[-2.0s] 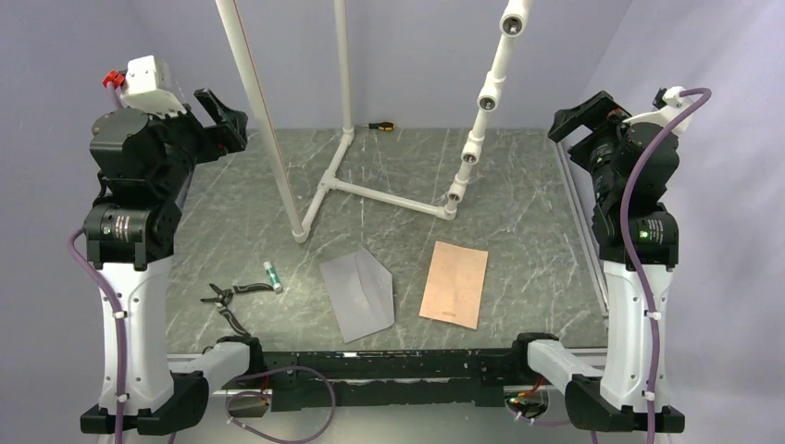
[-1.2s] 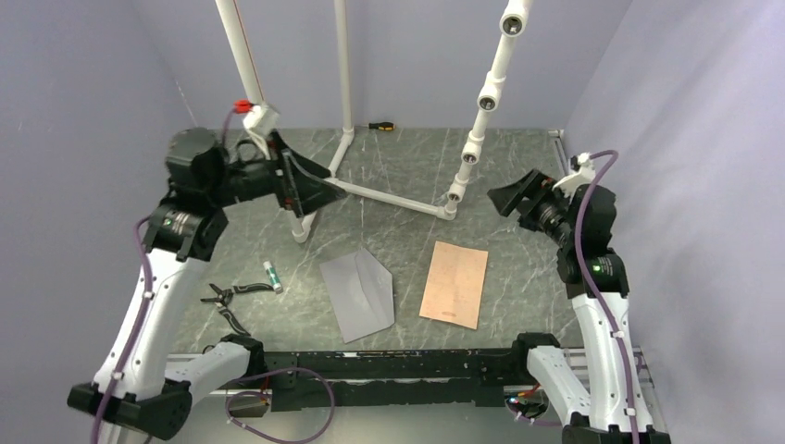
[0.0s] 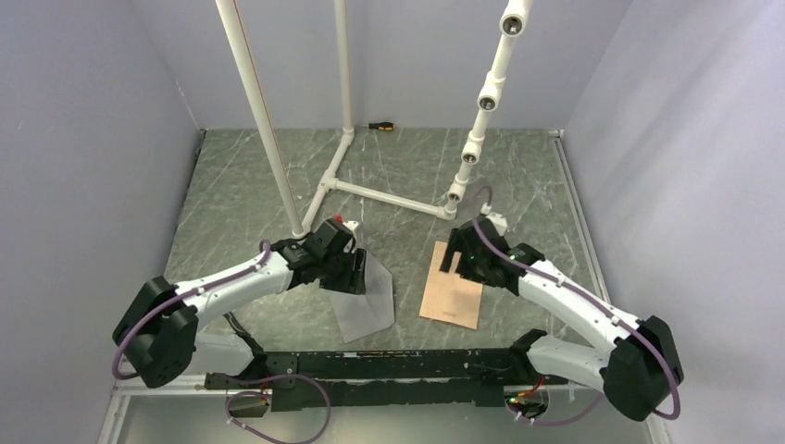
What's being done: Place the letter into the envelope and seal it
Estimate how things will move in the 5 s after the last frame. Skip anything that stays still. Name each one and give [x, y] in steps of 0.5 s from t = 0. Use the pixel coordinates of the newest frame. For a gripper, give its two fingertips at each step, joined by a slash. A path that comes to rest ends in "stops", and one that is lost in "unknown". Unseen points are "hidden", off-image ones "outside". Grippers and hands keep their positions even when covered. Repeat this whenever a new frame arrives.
tan paper letter: [454, 285] [454, 285] [454, 285] [451, 285] [445, 276] [438, 258] [436, 244] [438, 226] [444, 204] [448, 189] [423, 178]
robot's left gripper: [344, 287]/[363, 290] [381, 248]/[405, 255] [411, 250]/[434, 254] [428, 257]/[438, 257] [428, 257]/[429, 257] [427, 237]/[427, 237] [425, 221]/[425, 221] [415, 204]/[416, 205] [403, 185]/[413, 200] [414, 190]/[414, 190] [401, 164]/[401, 164]
robot's right gripper: [444, 265]/[474, 275] [482, 265]/[505, 282] [479, 260]/[493, 272] [473, 262]/[484, 273] [469, 263]/[481, 276] [467, 241]/[487, 252] [460, 222]/[474, 221] [459, 208]/[459, 207] [471, 179]/[471, 179] [477, 168]/[477, 168] [466, 214]/[471, 190]

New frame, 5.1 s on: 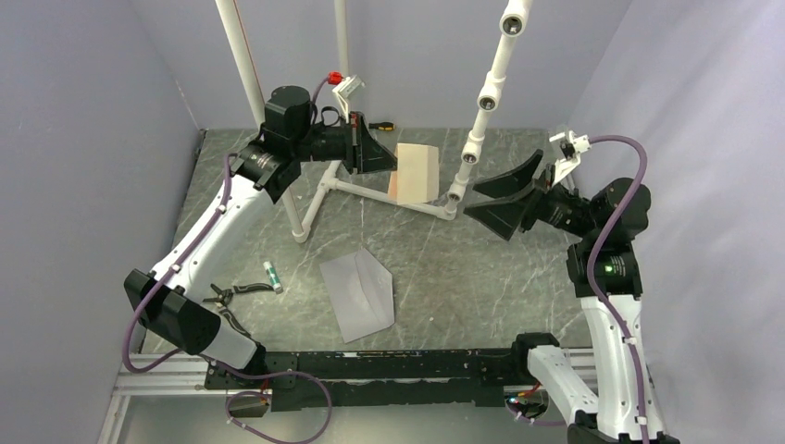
tan paper letter: [416, 174] [419, 174] [414, 178] [412, 184] [421, 173] [434, 150] [431, 134] [430, 146] [416, 185] [428, 168] [445, 143]
robot's left gripper: [401, 163]/[401, 163] [404, 162]/[404, 162] [403, 168]/[403, 168] [401, 173]/[401, 173] [373, 174]/[388, 186] [381, 157]/[395, 161] [406, 144]/[409, 143] [405, 157]/[405, 157] [383, 195]/[383, 195] [384, 173]/[390, 192] [424, 152]/[429, 151]
robot's right gripper: [466, 204]/[474, 184] [436, 179]/[449, 180] [416, 173]/[423, 173] [421, 169]/[421, 169] [437, 164]/[437, 164] [449, 136]/[449, 136] [447, 122]/[447, 122] [438, 131]/[449, 127] [421, 179]/[427, 163] [428, 167]/[428, 167] [460, 134]/[460, 134]

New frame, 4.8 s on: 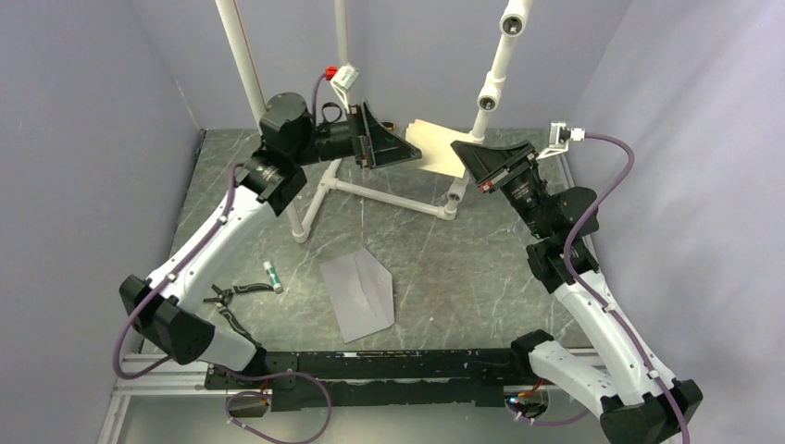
tan paper letter: [440, 148] [444, 155] [431, 196] [418, 226] [399, 252] [382, 274] [378, 279] [372, 285] [367, 288] [365, 288] [361, 290]
robot's left gripper: [412, 150]/[420, 151] [424, 155]/[425, 155] [407, 204]/[407, 204] [399, 221]/[399, 222] [354, 234]/[369, 240] [322, 303]/[329, 303] [329, 314]/[333, 313] stops
robot's right gripper: [454, 141]/[454, 141] [464, 145]/[469, 145] [440, 189]/[458, 163] [426, 209]/[426, 209] [422, 237]/[422, 237] [384, 263]/[384, 263] [383, 273]/[383, 273] [373, 285]/[373, 285] [362, 286]/[363, 286] [362, 276]/[377, 276] [354, 285]/[369, 284]

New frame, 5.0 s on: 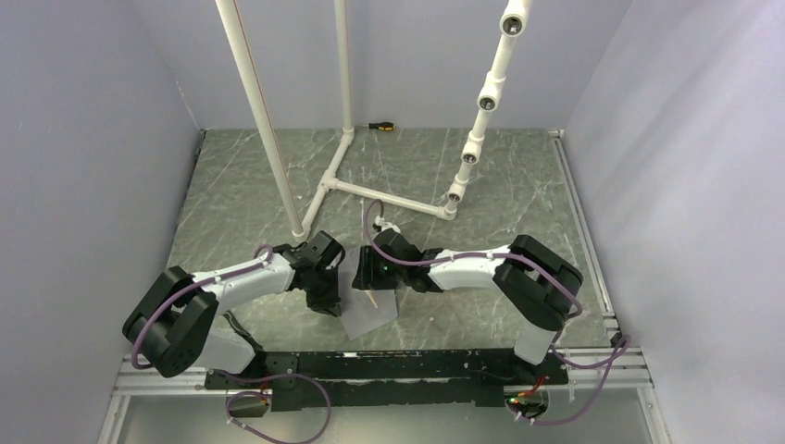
green and white glue stick: hidden hidden [272, 277] hidden [272, 277] [273, 277] [276, 273] [291, 248] [319, 222] [331, 213] [337, 222]
white glue cap: hidden hidden hidden hidden hidden hidden hidden [287, 234] [322, 205] [338, 197] [346, 205]
robot's left gripper: [335, 313]/[338, 313] [335, 311]/[339, 311] [321, 298]/[327, 297] [266, 292]/[291, 281] [257, 278]/[267, 270] [266, 279]/[275, 272] [273, 272]/[275, 271] [295, 255]/[297, 254] [322, 218]/[323, 219] [339, 213]/[340, 215] [341, 218]/[342, 220]
robot's right gripper: [353, 285]/[367, 285] [353, 284]/[367, 283] [394, 255]/[412, 257] [394, 265]/[411, 265] [394, 267]/[411, 267] [398, 263]/[415, 263] [398, 259]/[415, 258] [367, 217]/[385, 214] [344, 212]/[352, 209] [337, 201]/[347, 198] [341, 211]/[347, 210]

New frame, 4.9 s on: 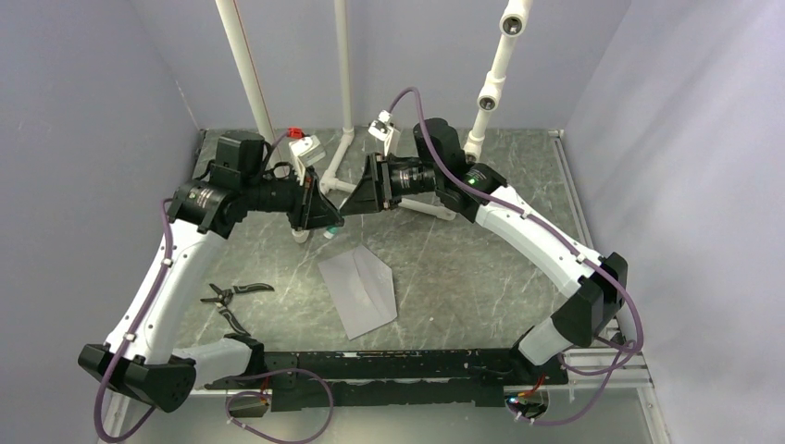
green and white glue stick: [337, 222] [337, 222] [341, 213] [344, 209] [343, 214] [342, 217] [341, 226] [333, 241] [335, 234] [335, 231] [329, 251]
white glue cap: [346, 205] [346, 205] [350, 199] [352, 196] [353, 201] [353, 205] [353, 217] [344, 231] [345, 223] [346, 220] [380, 178]
robot's left gripper: [341, 218]/[343, 220] [341, 218]/[342, 220] [337, 211]/[347, 225] [346, 219]/[347, 221] [344, 224]/[346, 227] [343, 226]/[345, 229] [335, 240]/[337, 245] [333, 247]/[335, 252] [336, 240]/[337, 245] [336, 239]/[337, 243] [330, 257]/[332, 262]
robot's right gripper: [341, 211]/[348, 209] [342, 209]/[345, 208] [346, 206]/[349, 205] [345, 203]/[350, 202] [344, 204]/[350, 203] [345, 207]/[348, 206] [386, 185]/[389, 184] [372, 197]/[381, 191] [343, 231]/[352, 223] [340, 225]/[341, 224] [379, 176]/[381, 176]

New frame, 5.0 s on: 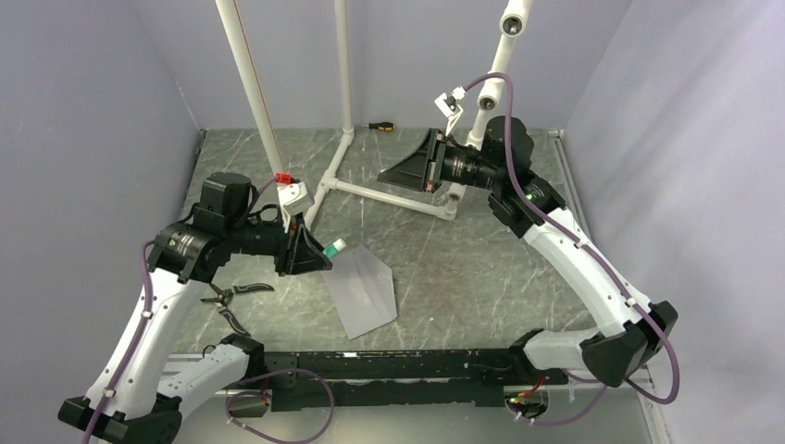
green and white glue stick: [329, 253] [331, 239] [336, 225] [343, 220] [343, 222] [344, 218] [347, 206] [350, 193] [353, 186] [360, 195] [357, 207]
white glue cap: [384, 174] hidden hidden hidden hidden hidden hidden hidden [411, 249] stops
robot's left gripper: [330, 258]/[331, 263] [330, 245]/[333, 249] [337, 232]/[340, 235] [344, 228]/[346, 231] [344, 230]/[346, 233] [344, 223]/[347, 226] [351, 198]/[353, 200] [357, 189]/[359, 192] [359, 193]/[360, 196] [353, 197]/[359, 210] [362, 204]/[363, 207]
robot's right gripper: [379, 176]/[381, 176] [378, 215]/[383, 213] [407, 248]/[412, 246] [410, 251]/[415, 250] [405, 252]/[419, 249] [400, 241]/[421, 237] [382, 187]/[406, 184] [357, 173]/[371, 170] [354, 173]/[355, 172] [359, 181]/[360, 179] [353, 192]/[353, 190]

